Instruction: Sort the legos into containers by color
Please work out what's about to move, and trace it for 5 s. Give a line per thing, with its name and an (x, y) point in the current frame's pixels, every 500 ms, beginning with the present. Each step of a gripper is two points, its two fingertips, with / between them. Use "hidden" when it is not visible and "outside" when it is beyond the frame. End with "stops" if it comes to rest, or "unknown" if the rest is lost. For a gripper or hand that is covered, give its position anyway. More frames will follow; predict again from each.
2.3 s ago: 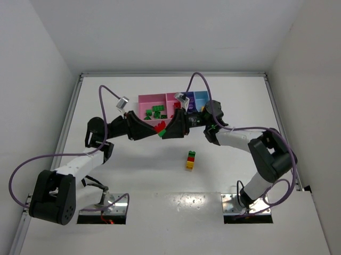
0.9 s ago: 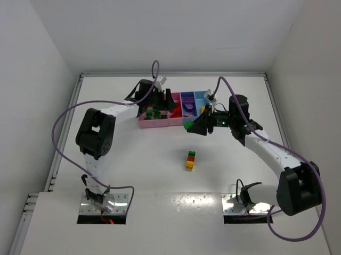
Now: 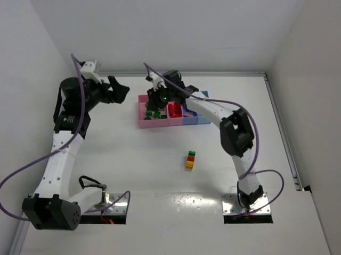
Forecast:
square green lego brick: (192, 153) (192, 153) (192, 153) hidden hidden hidden (183, 140) (183, 146) (182, 153) stops
small green lego brick: (191, 156) (191, 156) (191, 156) hidden hidden hidden (180, 142) (179, 147) (178, 153) stops
long red lego brick: (191, 159) (191, 159) (191, 159) hidden hidden hidden (177, 146) (175, 149) (173, 155) (172, 155) (172, 153)
curved yellow lego brick: (190, 165) (190, 165) (190, 165) (190, 165) (190, 165) hidden (174, 149) (172, 153) (170, 158) stops
robot's left gripper: (111, 85)/(128, 87) (115, 101)/(131, 106) (144, 131)/(156, 140) (179, 149)/(190, 160) (182, 153)/(197, 161) (183, 161)/(193, 166) (181, 157)/(185, 162) (172, 149)/(172, 154) (171, 153)/(170, 158) (171, 154)/(170, 159) (169, 151)/(169, 155)
robot's right gripper: (149, 108)/(152, 105) (154, 118)/(165, 109) (192, 107)/(209, 95) (217, 128)/(235, 121) (218, 128)/(236, 122) (219, 128)/(237, 122) (213, 131)/(229, 124) (191, 145)/(193, 135) (185, 152)/(183, 138) (184, 158)/(179, 144) (183, 158)/(178, 145)

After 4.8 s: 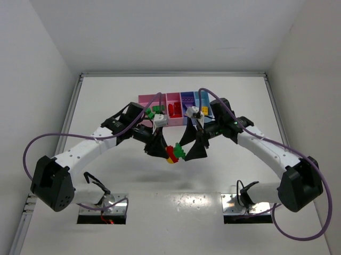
square green lego brick: (182, 152) (181, 150) (184, 146) (186, 143) (187, 143) (187, 144) (187, 144) (186, 144) (183, 147) (180, 148) (178, 148)
small green lego brick: (177, 152) (177, 149) (179, 145) (181, 143) (182, 142) (182, 143) (182, 143) (181, 143) (177, 146) (175, 147) (174, 146)
long red lego brick: (172, 154) (172, 152) (169, 151) (162, 148) (158, 145) (157, 146) hidden hidden hidden hidden hidden
curved yellow lego brick: (168, 158) (168, 155) (166, 155) (160, 151) (155, 149) (154, 149) hidden hidden hidden (153, 149) (153, 149)
robot's left gripper: (170, 152)/(169, 156) (170, 149)/(169, 154) (167, 150)/(167, 155) (161, 150)/(162, 154) (151, 146)/(155, 148) (149, 144)/(157, 149) (152, 141)/(162, 148) (166, 147)/(167, 157) (170, 145)/(168, 155) (172, 145)/(172, 152) (175, 144)/(174, 151)
robot's right gripper: (184, 159)/(178, 146) (180, 157)/(176, 147) (178, 150)/(177, 146) (183, 146)/(182, 141) (183, 146)/(182, 142) (183, 147)/(182, 142) (183, 147)/(182, 142) (183, 146)/(181, 142) (179, 149)/(177, 146) (175, 151)/(173, 147) (174, 150)/(172, 146)

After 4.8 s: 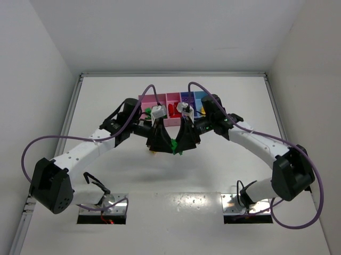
square green lego brick: (178, 148) (178, 147) (178, 148) (178, 147) (180, 145) (183, 138) (183, 130) (177, 111) (156, 94) (152, 114) (153, 111)
small green lego brick: (174, 147) (173, 146) (174, 146) (174, 146) (173, 145) (169, 146) hidden (146, 110) (146, 109) stops
robot's left gripper: (174, 144)/(173, 151) (174, 145)/(174, 150) (174, 145)/(174, 150) (174, 145)/(174, 149) (175, 144)/(174, 149) (169, 144)/(169, 148) (154, 123)/(158, 126) (145, 106)/(155, 109) (128, 88)/(141, 91) (131, 112)/(140, 121) (142, 143)/(148, 151)
robot's right gripper: (174, 151)/(172, 147) (174, 150)/(172, 146) (175, 152)/(173, 146) (176, 150)/(173, 145) (176, 148)/(174, 145) (181, 141)/(180, 137) (182, 135)/(182, 132) (176, 114)/(178, 111) (153, 98)/(156, 96) (151, 110)/(158, 104) (185, 110)/(196, 99)

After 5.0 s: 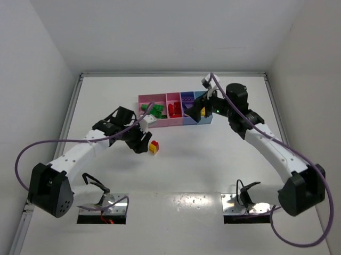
long red lego brick: (155, 145) (155, 145) (156, 146) (157, 143) (163, 150) (167, 153) (167, 153) (167, 152) (179, 133) (184, 118) (175, 96)
curved yellow lego brick: (153, 149) hidden hidden hidden (160, 153) (164, 156) (164, 157) (164, 157) (162, 154) (156, 147) (153, 140)
robot's left gripper: (142, 143)/(148, 151) (148, 147)/(156, 153) (147, 149)/(155, 154) (151, 147)/(156, 150) (160, 153)/(160, 157) (164, 157)/(163, 161) (164, 157)/(163, 161) (163, 156)/(163, 160) (162, 156)/(162, 160) (154, 144)/(155, 149) (151, 141)/(153, 145)
robot's right gripper: (185, 110)/(196, 99) (195, 117)/(207, 108) (196, 118)/(207, 109) (196, 118)/(207, 109) (187, 149)/(186, 139) (177, 162)/(172, 153) (170, 158)/(168, 154) (170, 155)/(169, 153) (183, 136)/(182, 134) (183, 116)/(185, 114) (173, 99)/(176, 98)

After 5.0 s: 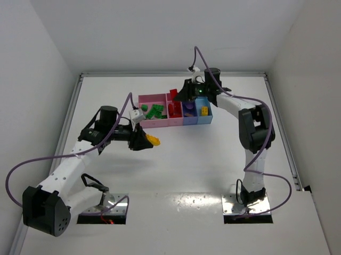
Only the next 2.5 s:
long red lego brick: (174, 96) (175, 112) stops
curved yellow lego brick: (152, 140) (154, 128) (193, 108) (202, 100) stops
robot's left gripper: (151, 141)/(153, 145) (151, 133)/(153, 137) (188, 108)/(191, 112) (199, 101)/(203, 103) (194, 95)/(206, 102) (142, 97)/(160, 106)
robot's right gripper: (174, 99)/(176, 98) (171, 103)/(178, 101) (215, 103)/(231, 94) (221, 119)/(236, 112) (220, 120)/(235, 113) (217, 124)/(232, 119)

